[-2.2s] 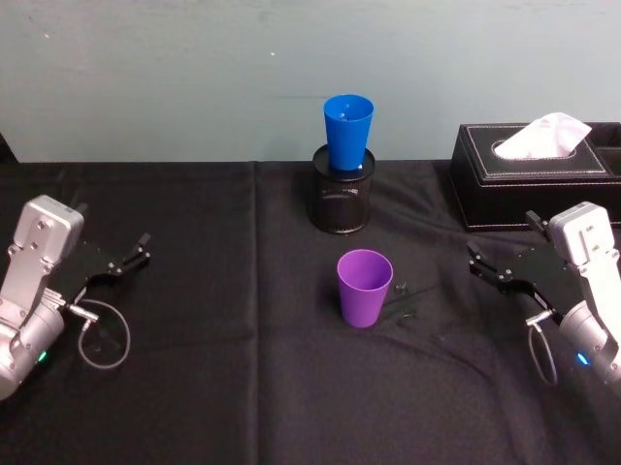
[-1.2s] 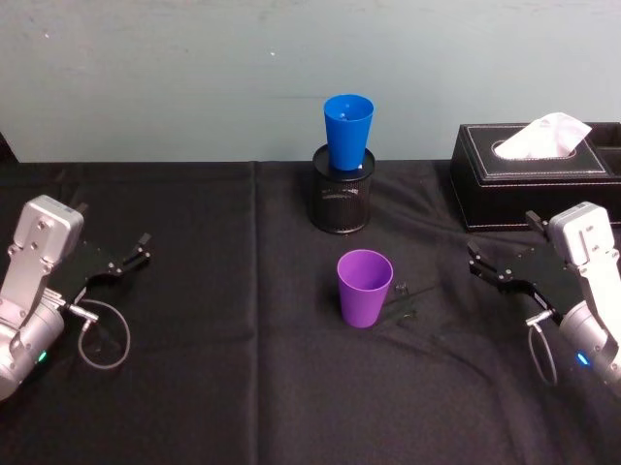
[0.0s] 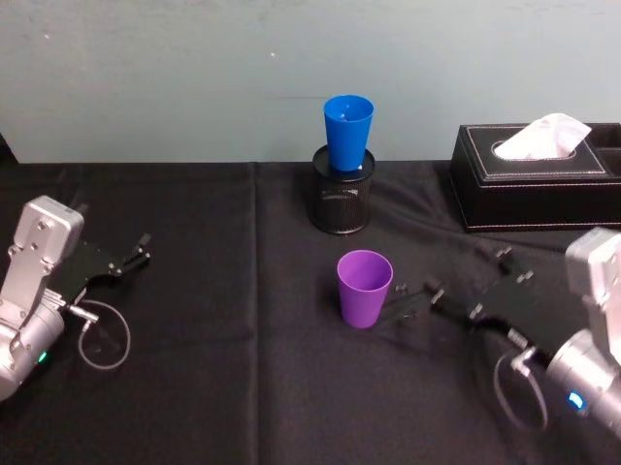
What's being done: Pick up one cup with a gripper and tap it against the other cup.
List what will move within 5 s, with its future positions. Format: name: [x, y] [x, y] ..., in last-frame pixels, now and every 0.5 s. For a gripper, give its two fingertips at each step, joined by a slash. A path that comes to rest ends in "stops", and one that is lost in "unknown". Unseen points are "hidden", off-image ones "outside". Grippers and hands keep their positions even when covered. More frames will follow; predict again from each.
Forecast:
purple plastic cup: [364, 288] [364, 288] [364, 288] [364, 288] [364, 287] [364, 287] [367, 273] [374, 221] [375, 207] stops
robot's right gripper: [424, 287]/[473, 253] [375, 331]/[418, 290] [350, 305]/[393, 269] [336, 289]/[379, 254] [333, 286]/[376, 251] [337, 282]/[371, 254] [340, 267]/[373, 239] [345, 210]/[381, 183] [345, 195]/[381, 170] stops

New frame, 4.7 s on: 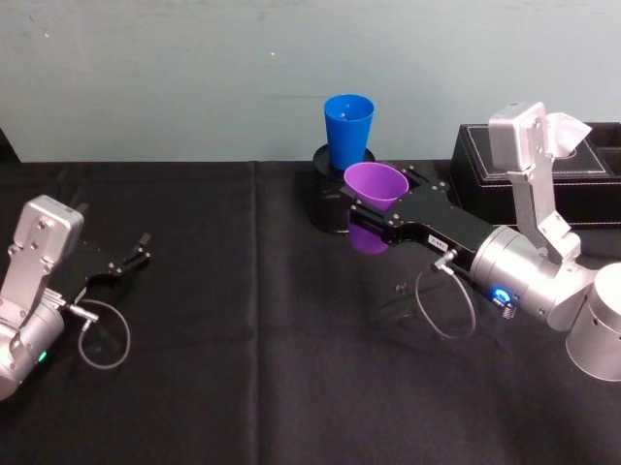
purple plastic cup: [375, 206] [375, 206] [375, 206] [373, 207] [370, 209] [367, 211] [362, 198] [356, 176] [351, 155] [351, 146] [351, 141]
blue plastic cup: [347, 132] [347, 132] [347, 132] [347, 132] [347, 132] [347, 132] [348, 130] [348, 127] [349, 123] [348, 119] [347, 117]
black mesh pen holder: [343, 190] [343, 190] [343, 190] [343, 190] [343, 190] [343, 190] [343, 188] [343, 186] [343, 182] [343, 179] [343, 177]
robot's right gripper: [345, 194]/[381, 169] [345, 194]/[381, 169] [345, 194]/[381, 169] [345, 194]/[381, 169] [345, 194]/[381, 169] [345, 195]/[381, 170] [334, 184]/[370, 161] [324, 153]/[359, 134] [326, 141]/[361, 124] [326, 127]/[361, 110] [326, 128]/[361, 110]

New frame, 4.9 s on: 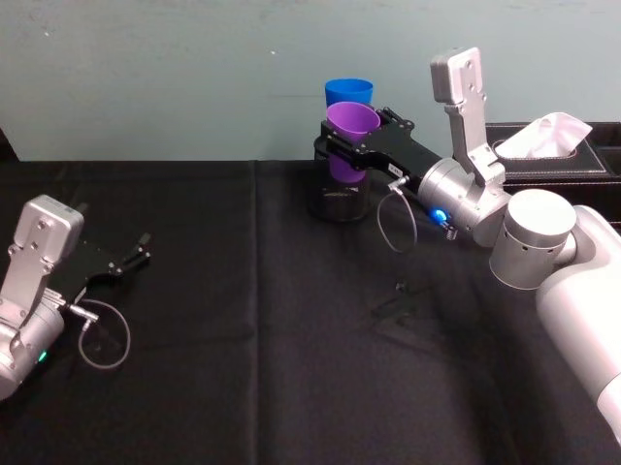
purple plastic cup: [351, 140] [351, 141] [351, 141] [351, 141] [351, 141] [351, 141] [350, 145] [346, 188] [356, 233] [368, 261] [372, 282]
blue plastic cup: [347, 117] [347, 117] [347, 117] [347, 117] [347, 117] [347, 117] [347, 120] [348, 130] stops
black mesh pen holder: [343, 177] [343, 177] [343, 177] [343, 177] [343, 177] [343, 177] [343, 180] [343, 188] stops
robot's right gripper: [326, 127]/[361, 110] [326, 128]/[361, 111] [326, 128]/[361, 111] [326, 128]/[361, 111] [326, 128]/[361, 111] [326, 128]/[361, 111] [326, 129]/[361, 112] [319, 175]/[354, 153] [326, 227]/[362, 202] [343, 252]/[380, 227] [346, 274]/[382, 248]

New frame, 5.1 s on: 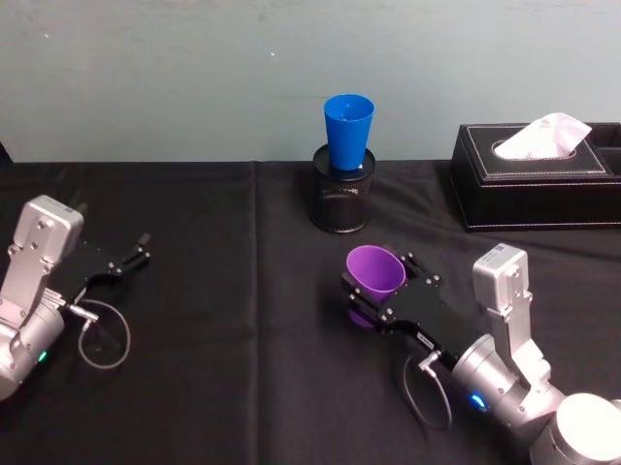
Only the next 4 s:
robot's right gripper: [346, 278]/[383, 252] [348, 283]/[384, 258] [348, 282]/[385, 257] [342, 287]/[391, 254] [353, 243]/[407, 211] [427, 225]/[490, 207] [425, 240]/[485, 224] stops

